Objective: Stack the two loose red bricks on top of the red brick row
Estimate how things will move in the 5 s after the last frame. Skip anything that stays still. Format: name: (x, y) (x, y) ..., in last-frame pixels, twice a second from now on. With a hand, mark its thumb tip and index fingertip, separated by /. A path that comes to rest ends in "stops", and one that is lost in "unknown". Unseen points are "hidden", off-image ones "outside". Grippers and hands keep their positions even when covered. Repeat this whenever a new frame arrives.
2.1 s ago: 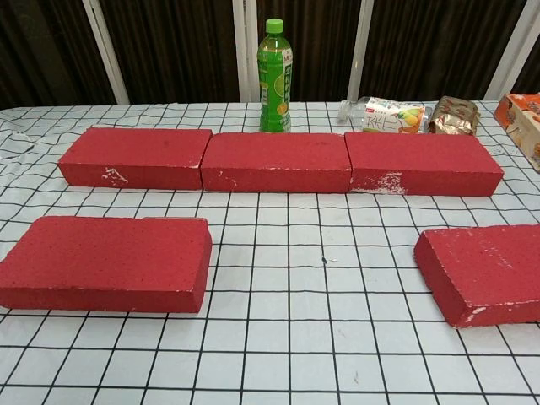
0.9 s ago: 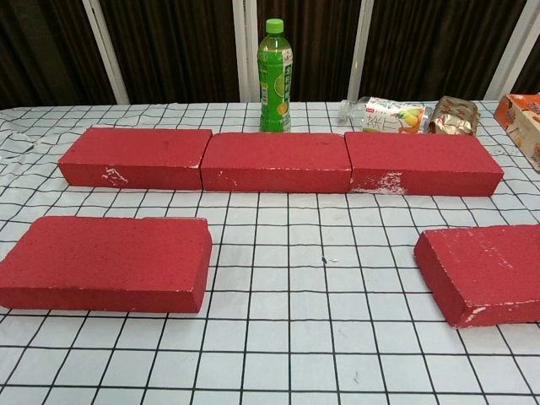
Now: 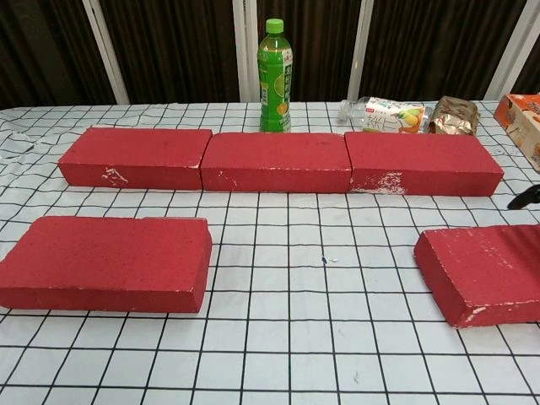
chipped red brick: (521, 272) (521, 272) (521, 272) (521, 272) (521, 272) (519, 257) (501, 200) (445, 118) (372, 97) (353, 115) (351, 130)
right robot hand: (538, 289)/(508, 208) (538, 294)/(490, 213) (538, 299)/(487, 218) (538, 304)/(479, 224) (538, 303)/(478, 225) (538, 287)/(477, 214) (524, 224)/(461, 157) (451, 134)/(408, 78) (366, 110)/(349, 61) (348, 127)/(331, 82) (347, 142)/(329, 99)

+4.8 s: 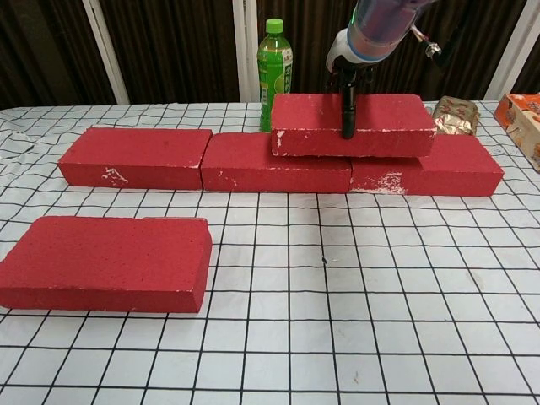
chipped red brick: (352, 126) (350, 136) stops
right robot hand: (348, 138)/(330, 94) (345, 148)/(327, 106) (344, 151)/(327, 109) (341, 152)/(326, 109) (340, 149)/(324, 107) (335, 132)/(318, 91) (426, 98)/(403, 53) outside outside outside outside

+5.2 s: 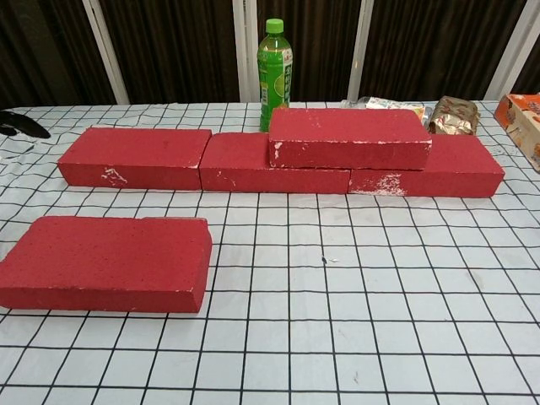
red brick: (105, 264) (105, 264) (105, 264) (105, 264) (105, 264) (105, 261) (107, 245) (115, 168) (134, 104) (166, 104) (178, 121)
left robot hand: (0, 224)/(49, 137) (15, 267)/(93, 181) (47, 277)/(122, 194) (58, 290)/(134, 208) (59, 295)/(134, 215) (61, 293)/(135, 215) (66, 274)/(136, 201) (79, 192)/(139, 127) (104, 121)/(152, 66) (138, 116)/(181, 70) (151, 132)/(191, 89)

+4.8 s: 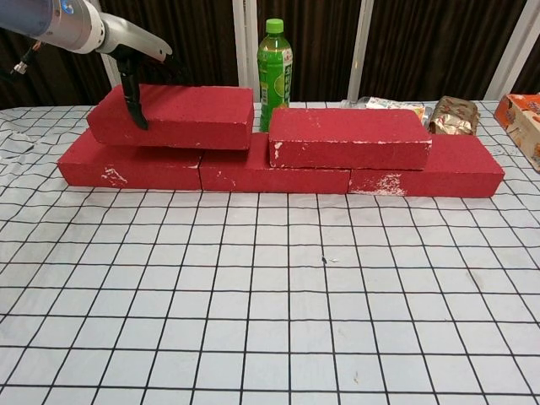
red brick: (174, 117) (184, 127) (191, 127) (196, 132) stops
left robot hand: (146, 128)/(187, 84) (158, 138)/(197, 95) (165, 138)/(204, 96) (170, 141)/(211, 101) (173, 142)/(214, 103) (170, 144)/(212, 105) (170, 142)/(213, 104) (174, 143)/(215, 104) (156, 122)/(199, 83) (97, 120)/(127, 72) (62, 132)/(84, 77)

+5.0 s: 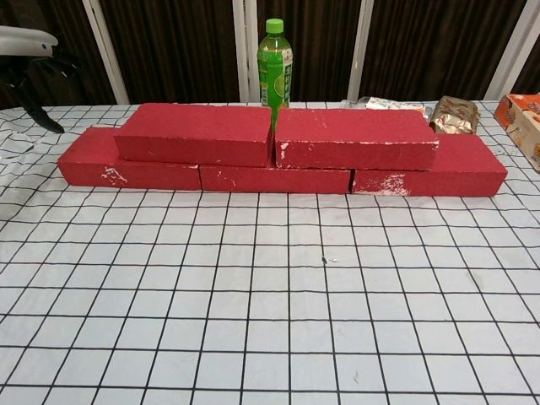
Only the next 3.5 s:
left robot hand: (62, 132)/(84, 77) (83, 148)/(111, 111) (89, 154)/(115, 121) (95, 161)/(121, 126) (100, 163)/(125, 127) (99, 164)/(125, 127) (99, 164)/(126, 128) (93, 160)/(120, 129)

